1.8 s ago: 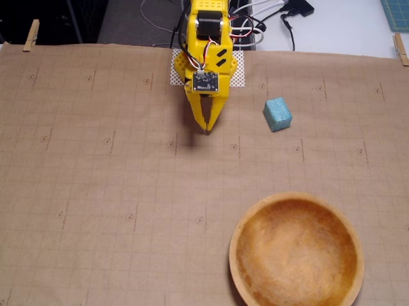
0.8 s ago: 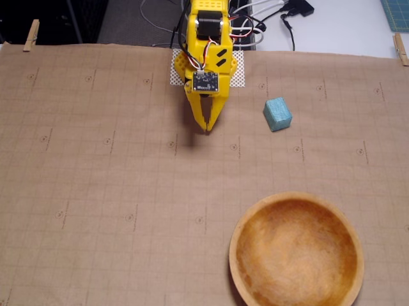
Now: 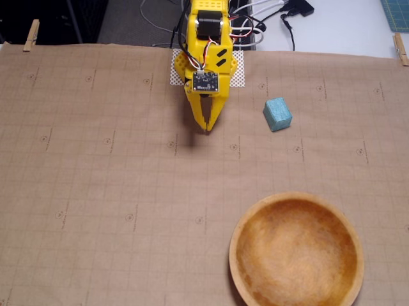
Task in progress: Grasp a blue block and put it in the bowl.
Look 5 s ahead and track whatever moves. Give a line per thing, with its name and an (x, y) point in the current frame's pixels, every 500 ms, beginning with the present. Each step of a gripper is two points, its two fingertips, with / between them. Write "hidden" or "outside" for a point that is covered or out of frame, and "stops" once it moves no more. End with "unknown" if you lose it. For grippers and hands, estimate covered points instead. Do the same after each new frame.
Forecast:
gripper: (207, 131)/(206, 131) (208, 124)/(207, 124) (210, 117)/(185, 115) (223, 99)/(172, 101) (257, 86)/(199, 104) (277, 82)/(228, 111) (283, 82)/(243, 115) (291, 72)/(259, 110) (295, 66)/(259, 105) (289, 78)/(248, 112) (287, 94)/(245, 123)

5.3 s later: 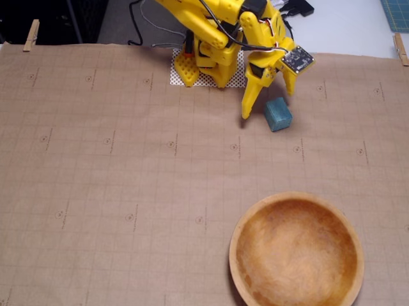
blue block: (277, 114) (277, 114) (277, 114) (277, 114) (277, 114) (277, 114) (281, 113) (284, 111) (290, 109) (310, 104) (308, 99)
gripper: (289, 94)/(249, 123) (294, 100)/(254, 129) (287, 108)/(246, 133) (285, 110)/(244, 134) (286, 111)/(244, 134) (287, 113)/(251, 131) (292, 115)/(272, 125) (292, 115)/(275, 123) (294, 114)/(282, 120) (321, 108)/(310, 117) (318, 106)/(304, 114)

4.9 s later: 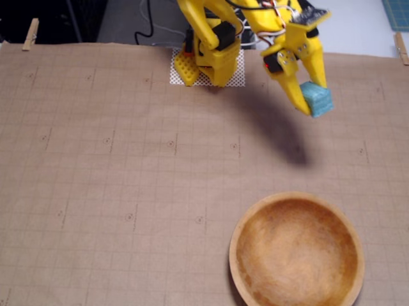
blue block: (316, 99) (277, 100) (277, 128) (308, 167) (304, 202) (301, 233) (304, 252) (302, 260) (298, 268) stops
gripper: (325, 105)/(312, 114) (287, 110)/(269, 116) (288, 139)/(269, 143) (316, 177)/(297, 182) (320, 213)/(301, 218) (310, 242)/(292, 246) (311, 261)/(294, 266) (313, 263)/(293, 269) (312, 262)/(267, 274) (318, 247)/(268, 261) (322, 192)/(267, 209)

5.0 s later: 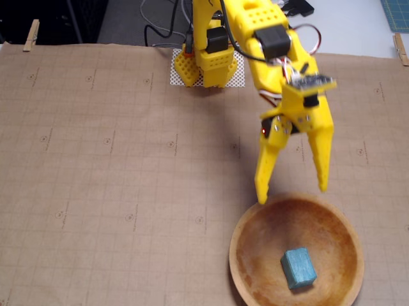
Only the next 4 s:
gripper: (322, 192)/(267, 209) (282, 151)/(239, 159) (247, 118)/(232, 120) (235, 101)/(232, 101) (219, 107)/(218, 107) (213, 121)/(212, 121) (210, 125)/(209, 125) (209, 127)/(209, 127) (208, 131)/(208, 131)

